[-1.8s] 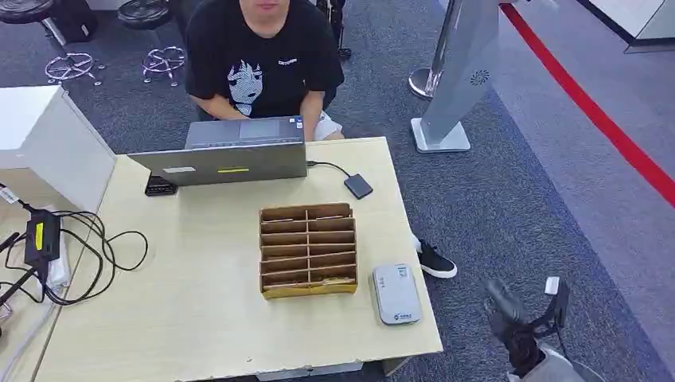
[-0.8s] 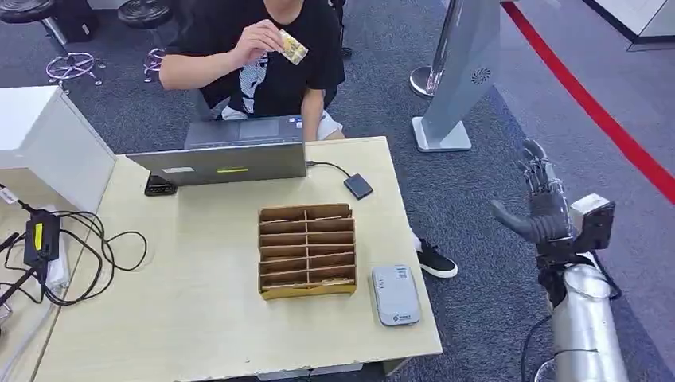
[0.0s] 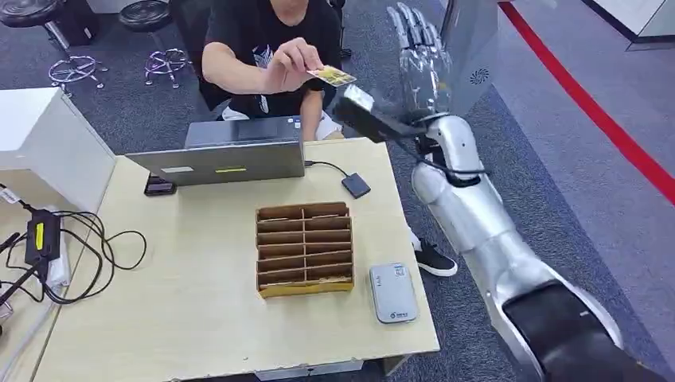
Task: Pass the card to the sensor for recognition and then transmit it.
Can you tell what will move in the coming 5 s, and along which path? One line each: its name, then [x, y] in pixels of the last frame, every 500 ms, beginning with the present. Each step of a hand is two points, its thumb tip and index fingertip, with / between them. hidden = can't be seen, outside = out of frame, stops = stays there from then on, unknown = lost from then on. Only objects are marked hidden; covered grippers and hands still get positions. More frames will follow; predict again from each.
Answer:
yellow card: [331, 75] [358, 72] [362, 74] [382, 96] [412, 131] [469, 198] [474, 223] [412, 253] [383, 266] [374, 271] [376, 271]
robot hand: [364, 103]/[389, 7] [353, 87]/[372, 0] [364, 82]/[366, 53] [383, 103]/[388, 81] [412, 136]/[418, 121] [470, 204]/[474, 189] [475, 229]/[475, 215] [414, 256]/[410, 244] [384, 270]/[379, 257] [374, 276]/[369, 263] [374, 276]/[369, 263]
human hand on the left: [310, 74]/[322, 68] [336, 70]/[350, 59] [342, 72]/[354, 66] [299, 87]/[309, 85] [263, 103]/[270, 104] [253, 116]/[258, 121] stops
human hand on the right: [299, 148]/[304, 157] [299, 148]/[304, 157] [299, 148]/[304, 157] [299, 147]/[303, 156] [295, 142]/[297, 151] [274, 123]/[272, 132] [265, 117]/[261, 125] stops

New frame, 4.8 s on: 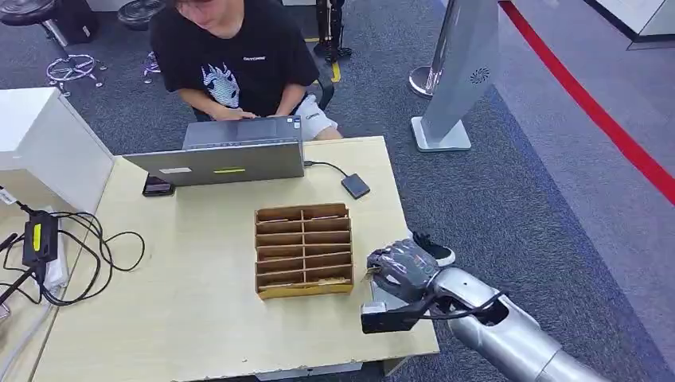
yellow card: [376, 271] [376, 271] [383, 251] [348, 184] [313, 117] [295, 95] [287, 100] [281, 88] [277, 80] hidden hidden
robot hand: [374, 278]/[369, 264] [374, 274]/[369, 263] [382, 252]/[378, 241] [348, 188]/[348, 175] [314, 124]/[318, 110] [296, 103]/[300, 87] [286, 118]/[286, 96] [263, 167]/[252, 111] [276, 218]/[262, 141] [339, 274]/[339, 192] [347, 307]/[342, 228]
human hand on the left: [249, 113]/[255, 116] [252, 112]/[260, 115] [252, 113]/[260, 116] [260, 102]/[265, 95] [267, 91]/[270, 75] [273, 94]/[277, 83] [276, 101]/[282, 103] [269, 88]/[273, 92] [261, 89]/[264, 94] [252, 111]/[256, 116] [245, 117]/[251, 122]
human hand on the right: [267, 118]/[263, 126] [265, 115]/[260, 121] [266, 115]/[262, 121] [278, 126]/[277, 133] [290, 136]/[292, 145] [295, 140]/[298, 150] [296, 140]/[299, 150] [297, 138]/[299, 148] [294, 135]/[295, 145] [285, 128]/[284, 138] [285, 128]/[283, 138]

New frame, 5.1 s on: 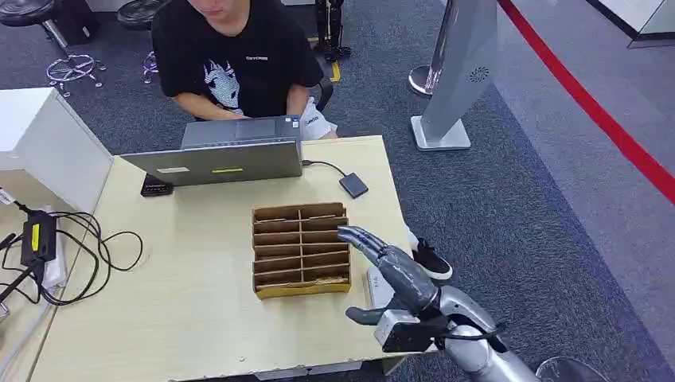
robot hand: [346, 312]/[339, 234] [345, 305]/[339, 236] [343, 298]/[339, 237] [346, 290]/[346, 232] [346, 287]/[347, 230] [339, 297]/[333, 242] [331, 306]/[319, 253] [327, 307]/[314, 258] [325, 303]/[314, 258] [325, 297]/[319, 275] [323, 293]/[320, 283]
human hand on the left: [244, 117]/[250, 122] [243, 118]/[250, 123] [243, 118]/[249, 123] [243, 118]/[249, 123] [229, 117]/[234, 122] [196, 112]/[195, 117] [162, 108]/[157, 112] [141, 122]/[133, 129] [129, 149]/[118, 160] [126, 154]/[115, 167] [127, 155]/[116, 167]
human hand on the right: [286, 129]/[284, 138] [286, 129]/[284, 138] [287, 129]/[285, 138] [287, 129]/[285, 138] [287, 129]/[284, 138] [286, 129]/[284, 138] [285, 129]/[283, 138] [285, 129]/[283, 138] [285, 129]/[283, 138] [290, 139]/[291, 148] [296, 146]/[299, 156]

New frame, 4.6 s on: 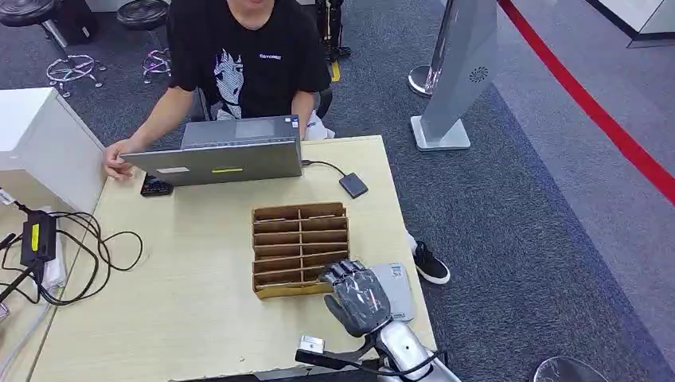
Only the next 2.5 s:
pale card: [330, 280] [329, 289] [326, 248] hidden hidden hidden
robot hand: [325, 297]/[320, 278] [323, 292]/[320, 284] [320, 254]/[316, 246] [310, 202]/[305, 193] [295, 141]/[290, 128] [283, 93]/[278, 77]
human hand on the left: [125, 154]/[114, 167] [128, 155]/[117, 167] [150, 122]/[149, 132] [189, 102]/[192, 107] [237, 92]/[243, 89] [276, 83]/[284, 74]

